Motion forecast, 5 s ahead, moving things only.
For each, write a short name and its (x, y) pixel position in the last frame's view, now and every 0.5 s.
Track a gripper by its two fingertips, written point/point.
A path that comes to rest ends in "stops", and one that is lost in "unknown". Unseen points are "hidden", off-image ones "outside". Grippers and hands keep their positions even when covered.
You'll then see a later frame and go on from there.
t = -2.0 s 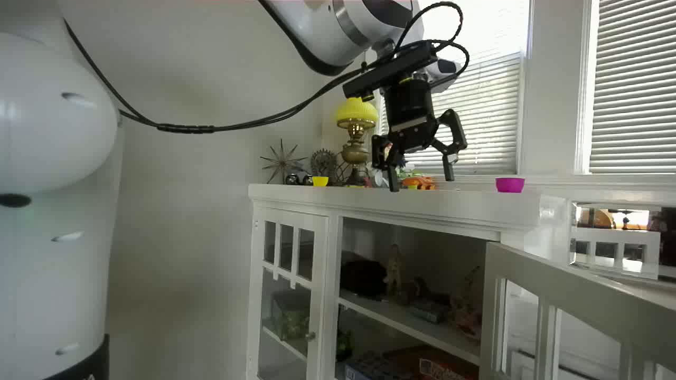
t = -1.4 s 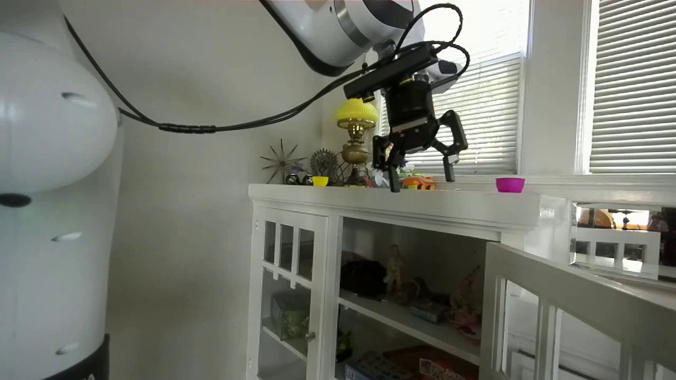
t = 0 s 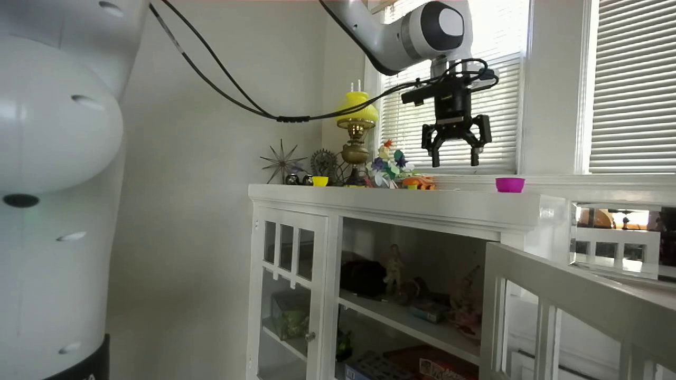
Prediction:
small pale object: (455, 189) (455, 189) (455, 189) (455, 189) (455, 189) (455, 189) (455, 189) (455, 189) (460, 182) (465, 173) (470, 165)
gripper: (475, 165)/(439, 167) (473, 168)/(438, 170) (467, 174)/(434, 174) (476, 178)/(442, 178) (474, 180)/(440, 179) (476, 186)/(442, 185) (468, 189)/(441, 187) (464, 191)/(447, 190) (461, 191)/(454, 190) (463, 186)/(456, 186) (474, 165)/(466, 165)

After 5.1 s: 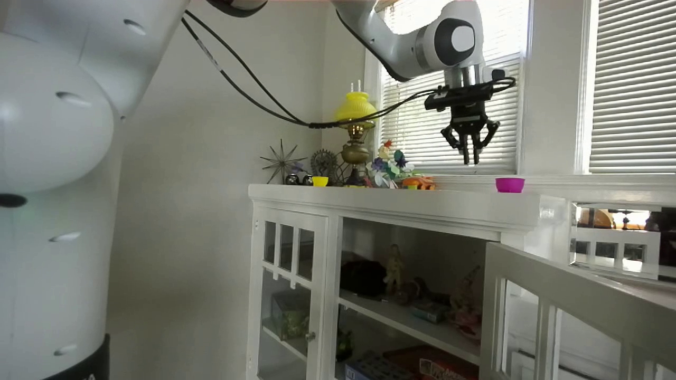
small pale object: (471, 164) (496, 161) (507, 168) (512, 172) hidden hidden hidden hidden hidden hidden hidden
gripper: (477, 163)/(469, 163) (502, 159)/(493, 160) (513, 166)/(504, 167) (522, 169)/(513, 170) (519, 169)/(510, 169) (522, 174)/(502, 175) (530, 162)/(491, 166) (516, 164)/(479, 166) (514, 171)/(480, 172) (508, 180)/(488, 180) (500, 181)/(498, 181)

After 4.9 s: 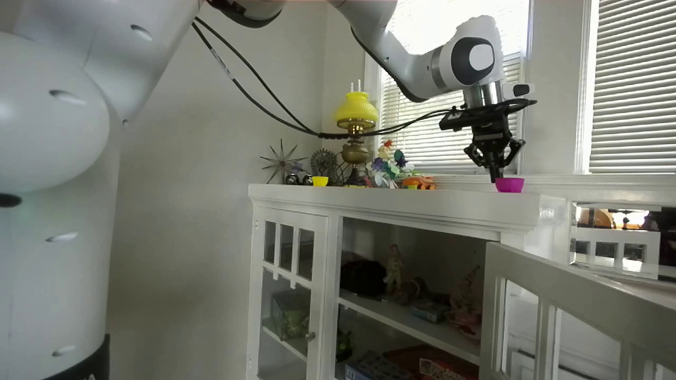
pink plastic cup: (509, 185) (507, 174) (475, 153) (420, 163) (397, 186) (374, 209) (363, 227) (366, 235) (374, 246) (388, 258) (390, 261)
gripper: (501, 182)/(497, 182) (500, 170)/(498, 170) (468, 149)/(466, 149) (410, 160)/(408, 160) (370, 184)/(369, 184) (354, 208)/(352, 208) (356, 222)/(354, 222) (358, 232)/(356, 231) (361, 240)/(360, 240) (381, 254)/(379, 253) (380, 256)/(378, 256)

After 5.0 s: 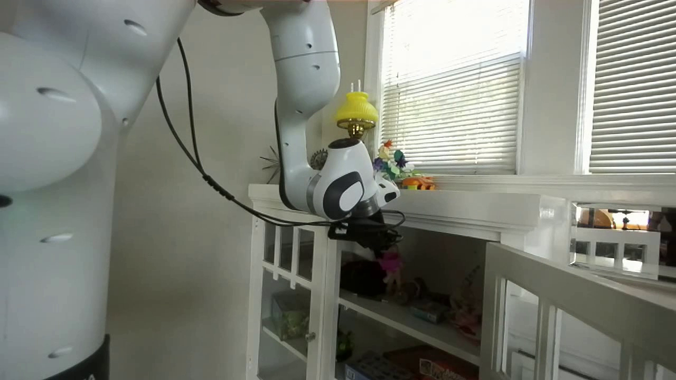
pink plastic cup: (390, 261) (378, 271) (375, 286) (390, 297) (398, 302) (403, 306) (405, 308) (403, 311) stops
gripper: (380, 256)/(378, 256) (369, 265)/(367, 265) (365, 282)/(363, 282) (383, 290)/(381, 289) (390, 296)/(388, 295) (396, 300)/(394, 299) (398, 301)/(396, 300) (404, 301)/(395, 299) (411, 300)/(387, 295) (407, 293)/(378, 288) (382, 294)/(352, 288)

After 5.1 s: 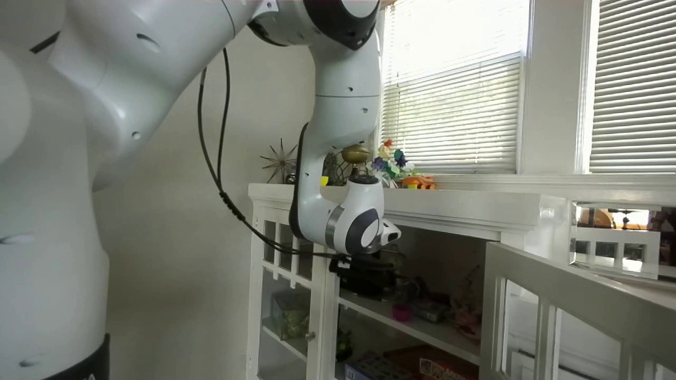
gripper: (380, 294)/(350, 287) (389, 274)/(357, 270) (333, 251)/(301, 248) (331, 235)/(296, 233) (331, 235)/(296, 234) (353, 248)/(317, 244) (416, 258)/(371, 255) (478, 260)/(415, 262) (492, 256)/(425, 259) (546, 267)/(464, 269) (607, 267)/(512, 271)

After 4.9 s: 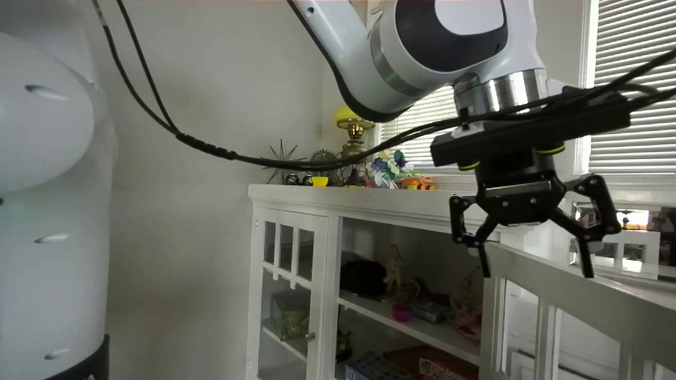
white glass-paned cabinet door: (573, 323) (573, 323) (573, 323) (573, 323) (572, 323) (571, 324) (569, 326) (562, 328) (511, 329) (444, 325) (382, 319)
gripper: (587, 273)/(495, 274) (654, 263)/(551, 273) outside/(569, 303) outside/(584, 302) outside/(584, 316) (672, 330)/(559, 312) (605, 305)/(516, 287) (562, 291)/(486, 272) (521, 275)/(457, 259) (475, 267)/(421, 252) (442, 260)/(394, 247)

